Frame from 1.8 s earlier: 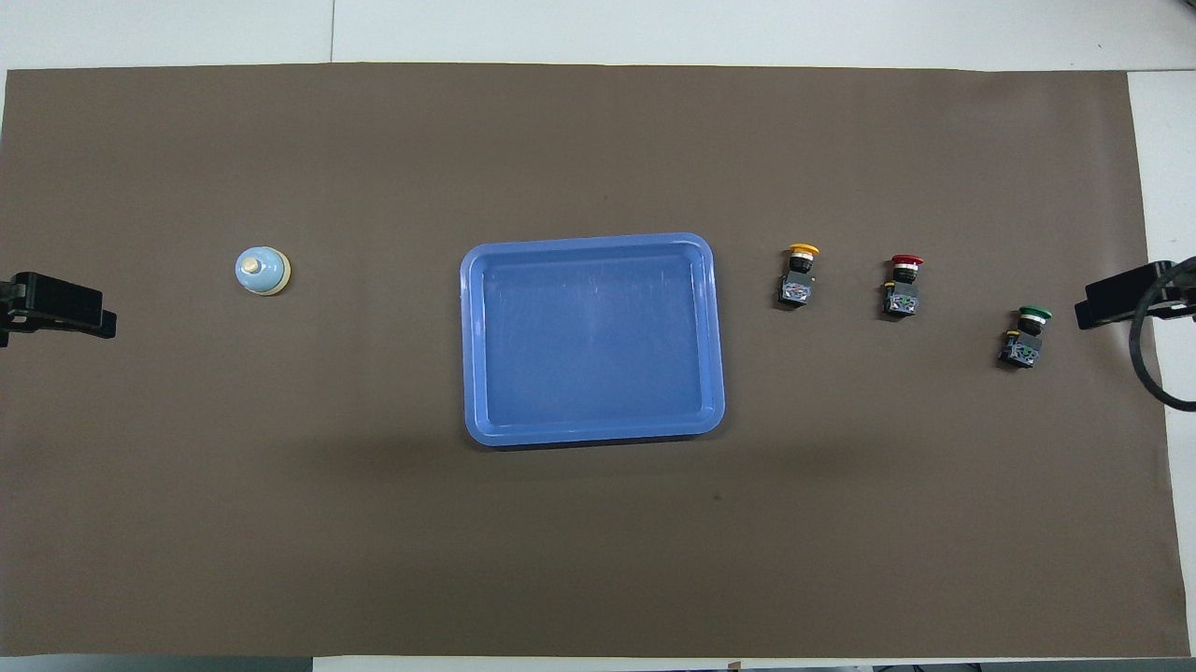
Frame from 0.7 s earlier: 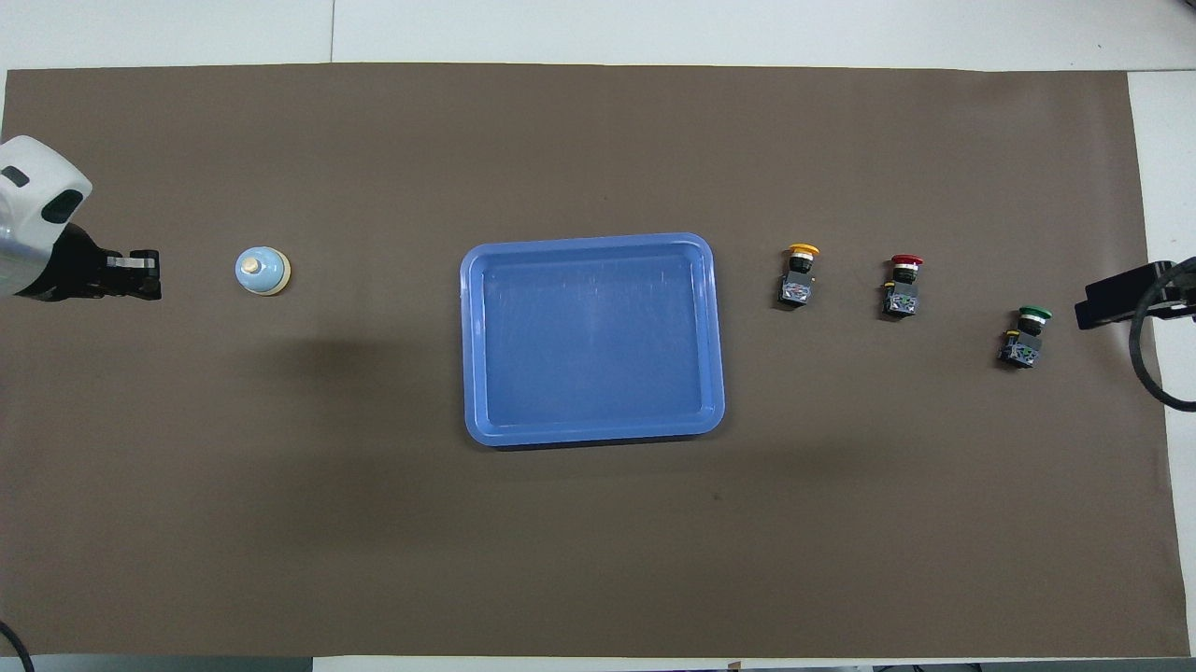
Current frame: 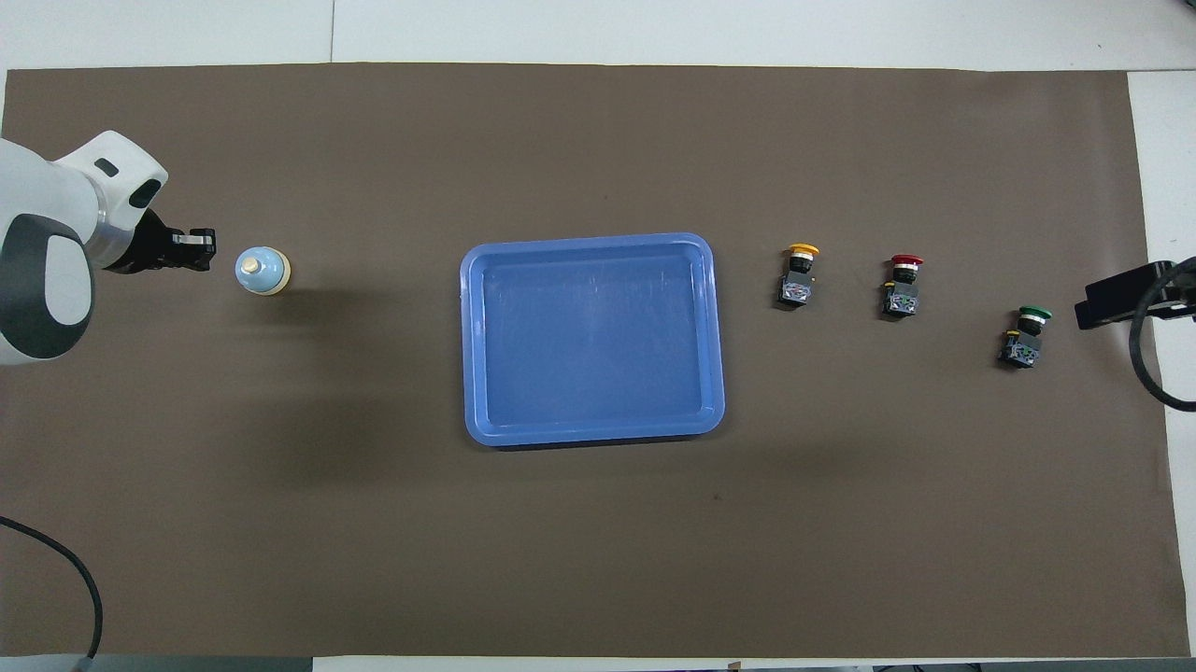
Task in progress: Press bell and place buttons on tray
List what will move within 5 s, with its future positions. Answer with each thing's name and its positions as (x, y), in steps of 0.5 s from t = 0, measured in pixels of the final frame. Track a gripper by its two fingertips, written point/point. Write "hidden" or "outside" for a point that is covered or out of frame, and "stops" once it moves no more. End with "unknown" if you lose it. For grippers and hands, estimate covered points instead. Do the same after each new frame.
robot's left gripper: (197, 260)/(196, 260) (229, 258)/(228, 258) (241, 263)/(240, 263) (215, 266)/(214, 266) (99, 271)/(30, 282) (85, 305)/outside (92, 323)/outside stops
robot's right gripper: (1184, 347)/(1081, 348) (1184, 347)/(1081, 348) (1184, 347)/(1081, 348) (1184, 347)/(1081, 348) (1184, 347)/(1081, 348) (1184, 350)/(1081, 351) (1175, 350)/(1072, 352) (1041, 327)/(949, 318) (870, 311)/(799, 291) (839, 305)/(775, 287) (829, 304)/(767, 288)

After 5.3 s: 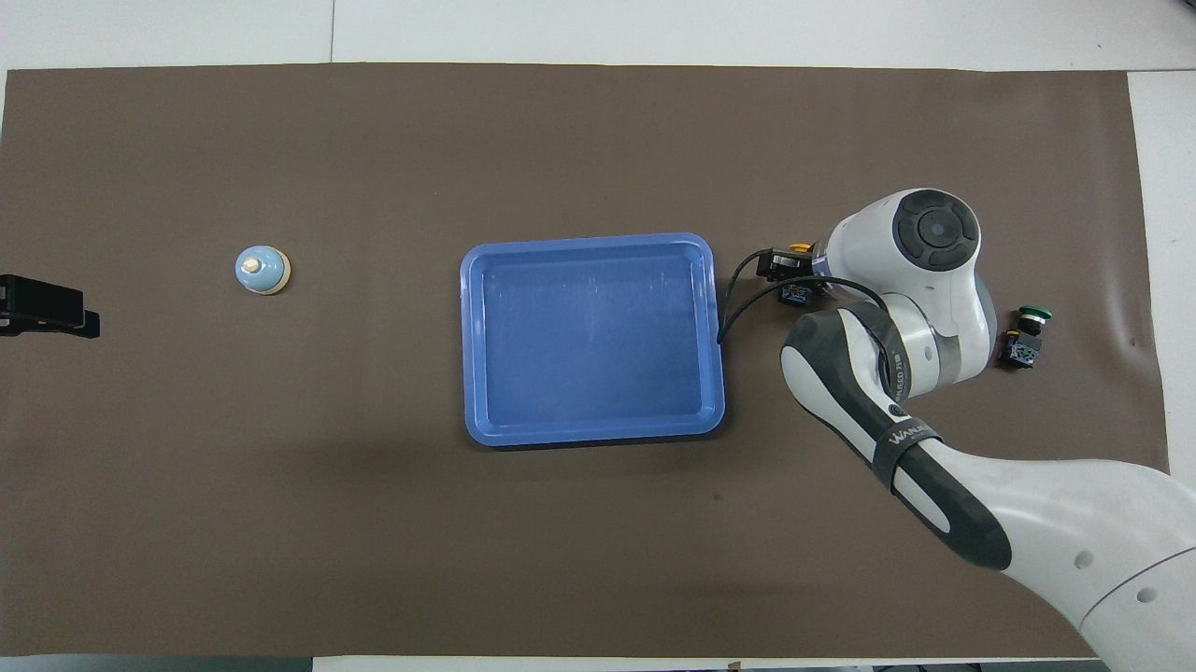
yellow-capped push button: (796, 274) (773, 277) (753, 267) (697, 287) hidden hidden (665, 325) stops
robot's right gripper: (825, 304)/(768, 289) (782, 306)/(756, 298) (773, 290)/(743, 283) (705, 311)/(675, 306) (676, 337)/(648, 333) (679, 346)/(642, 341) (736, 328)/(665, 312) (907, 292)/(833, 267) (956, 305)/(889, 285) (920, 312)/(859, 297) (898, 312)/(870, 306)

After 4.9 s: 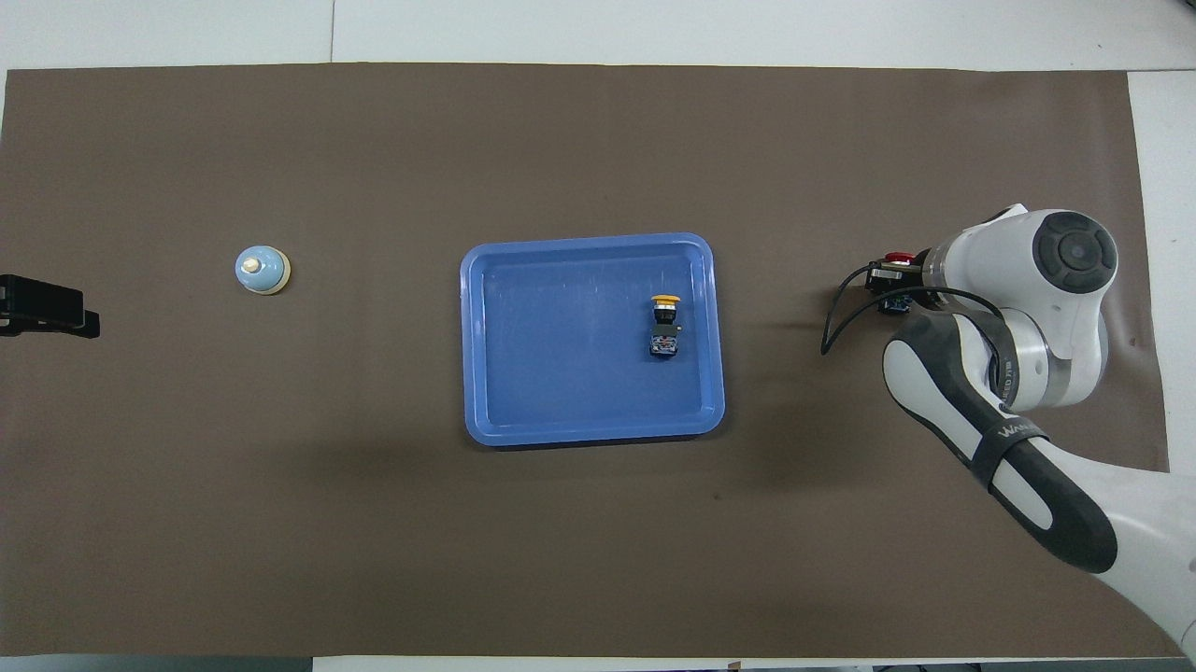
red-capped push button: (897, 282) (897, 261) (798, 250) hidden hidden (598, 345) stops
robot's right gripper: (898, 312)/(869, 305) (903, 292)/(872, 286) (725, 299)/(692, 293) (597, 354)/(567, 351) (605, 356)/(576, 353) (628, 356)/(563, 344) (781, 296)/(707, 274) (986, 296)/(911, 275) (1055, 338)/(987, 321) (1056, 370)/(990, 353) (1042, 373)/(985, 358)

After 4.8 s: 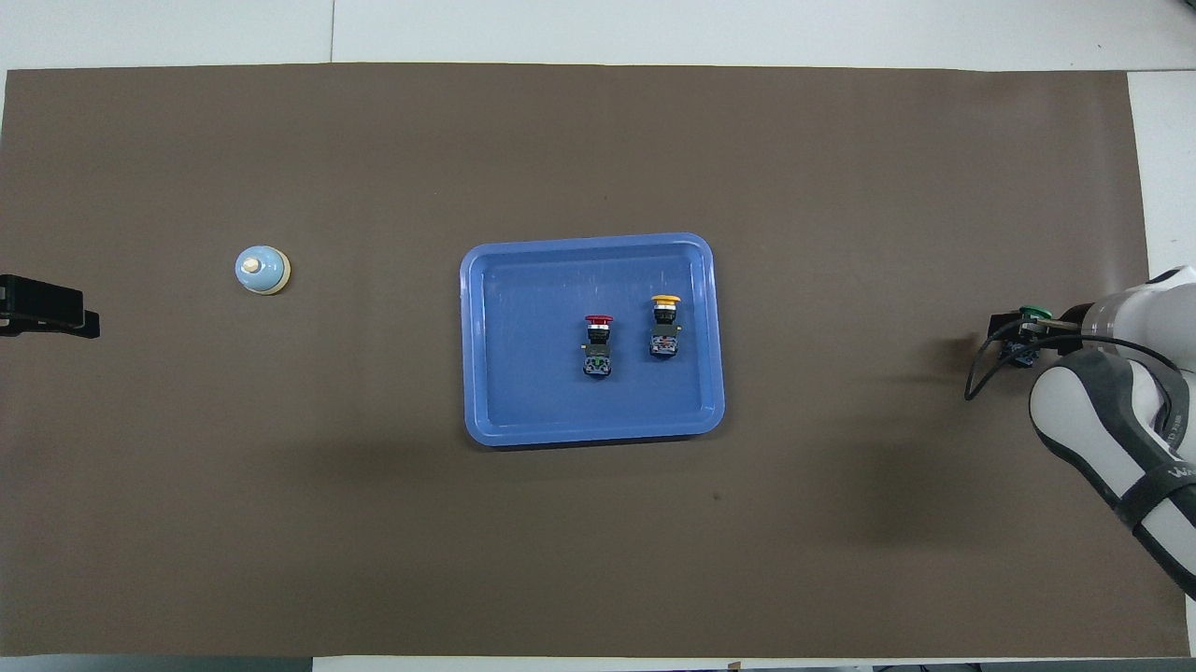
green-capped push button: (1026, 338) (1026, 336) (959, 290) (822, 266) (607, 330) hidden hidden hidden hidden (525, 353) (525, 353)
robot's right gripper: (1048, 374)/(984, 358) (1021, 371)/(994, 364) (1004, 342)/(975, 337) (833, 289)/(801, 282) (625, 344)/(593, 340) (540, 342)/(511, 339) (533, 360)/(505, 359) (559, 351)/(494, 344) (665, 293)/(589, 271) (863, 255)/(778, 241) (1021, 264)/(927, 267)

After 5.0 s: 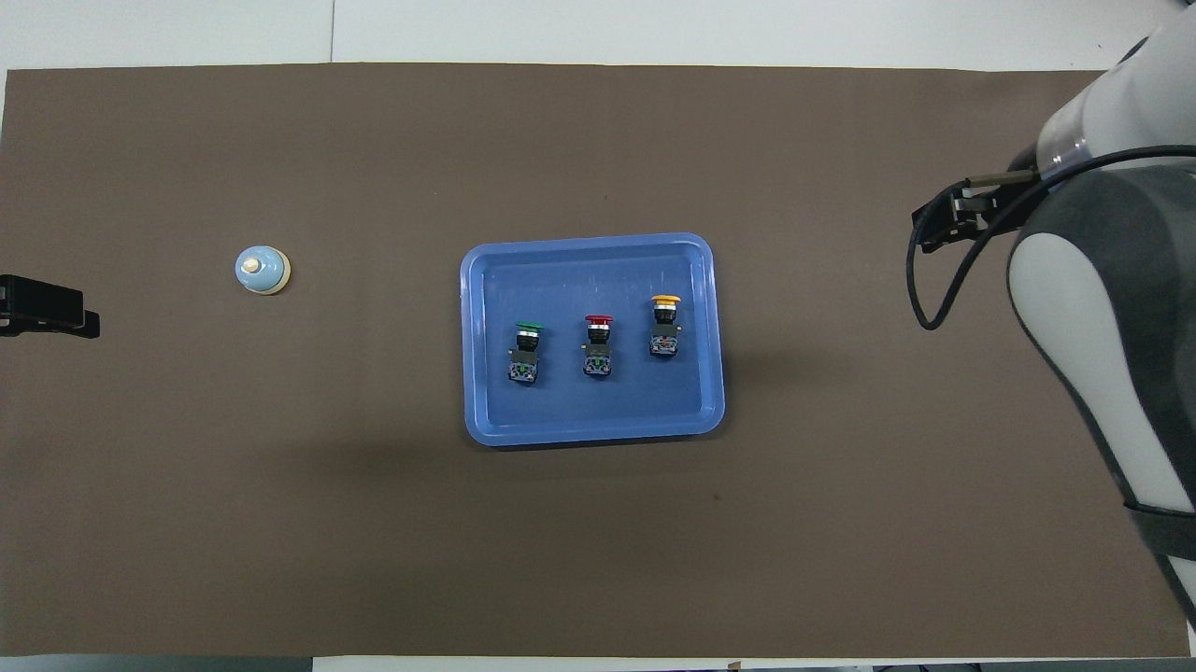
robot's left gripper: (86, 325)/outside (86, 325)/outside (86, 325)/outside (86, 325)/outside (92, 311)/(1, 324) (145, 268)/(142, 268) (215, 248)/(214, 248) (229, 259)/(228, 259) (239, 258)/(239, 258) (243, 255)/(243, 255) (158, 243)/(116, 249)
robot's right gripper: (1023, 264)/(929, 267) (1163, 317)/(1057, 327) (1192, 360)/(1087, 366) (1173, 356)/(1073, 361) stops

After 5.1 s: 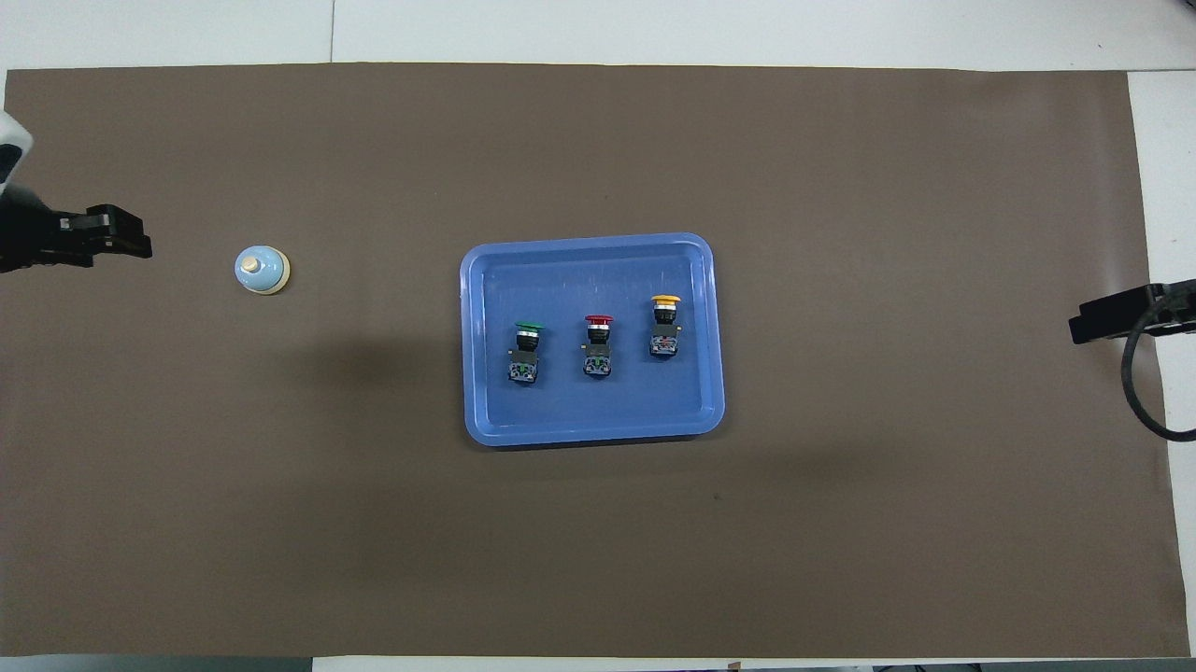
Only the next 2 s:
robot's left gripper: (139, 246)/(86, 254) (78, 289)/outside (88, 287)/outside (93, 290)/outside (99, 311)/outside

